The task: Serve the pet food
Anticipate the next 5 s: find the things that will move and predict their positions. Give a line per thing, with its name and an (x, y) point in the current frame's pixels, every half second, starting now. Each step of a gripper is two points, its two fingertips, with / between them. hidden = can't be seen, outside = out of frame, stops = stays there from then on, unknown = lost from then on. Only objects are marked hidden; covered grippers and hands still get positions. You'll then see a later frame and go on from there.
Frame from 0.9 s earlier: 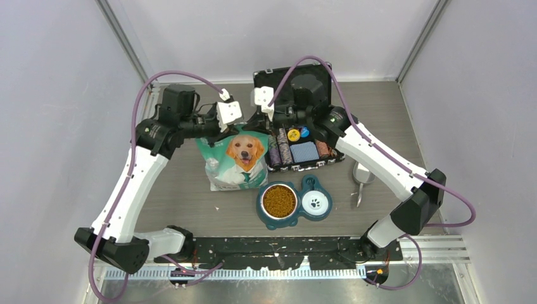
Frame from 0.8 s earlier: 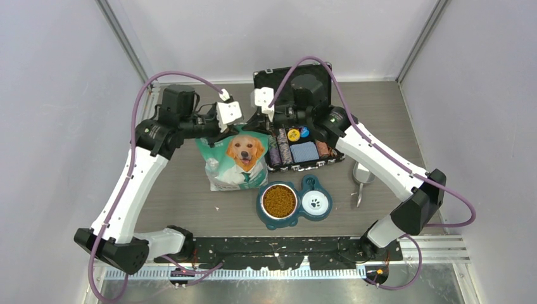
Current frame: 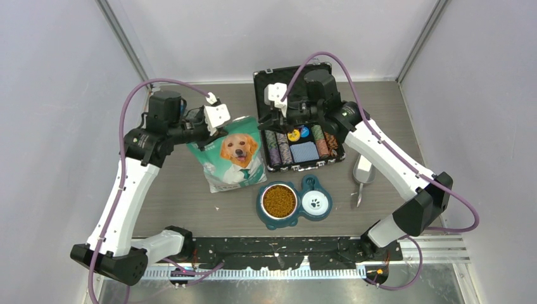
robot's left gripper: (227, 132)/(228, 133) (228, 133)/(229, 133) (229, 133)/(229, 134) (229, 124)/(234, 141) (233, 130)/(233, 131) (225, 130)/(227, 138) (220, 131)/(222, 137) (214, 136)/(214, 137) (202, 135)/(205, 142) (200, 135)/(201, 136) (183, 105)/(210, 125)
robot's right gripper: (258, 128)/(258, 122) (252, 131)/(251, 115) (249, 127)/(248, 123) (249, 124)/(249, 123) (250, 125)/(250, 125) (251, 126)/(251, 125) (251, 125)/(251, 124) (250, 125)/(250, 125) (250, 127)/(250, 126) (249, 125)/(249, 125) (249, 121)/(249, 121)

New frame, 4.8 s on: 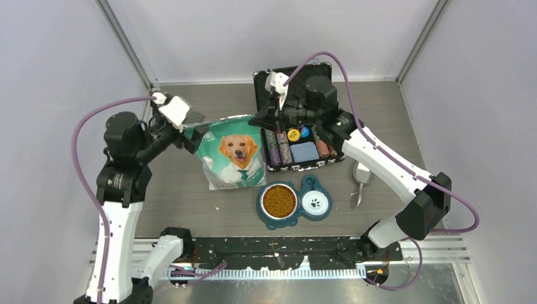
robot's left gripper: (183, 104)/(209, 126) (177, 125)/(206, 139) (176, 124)/(202, 140) (195, 118)/(209, 134) (203, 126)/(203, 127) (194, 127)/(195, 127) (176, 119)/(194, 129) (171, 118)/(197, 132) (148, 120)/(179, 121) (119, 150)/(138, 126) (125, 159)/(144, 136)
robot's right gripper: (249, 122)/(249, 121) (250, 122)/(250, 121) (251, 123)/(251, 122) (249, 126)/(249, 125) (249, 122)/(249, 122) (246, 118)/(246, 117) (249, 111)/(249, 111) (250, 112)/(255, 103) (248, 116)/(264, 94) (347, 88)/(374, 92) (377, 128)/(404, 138)

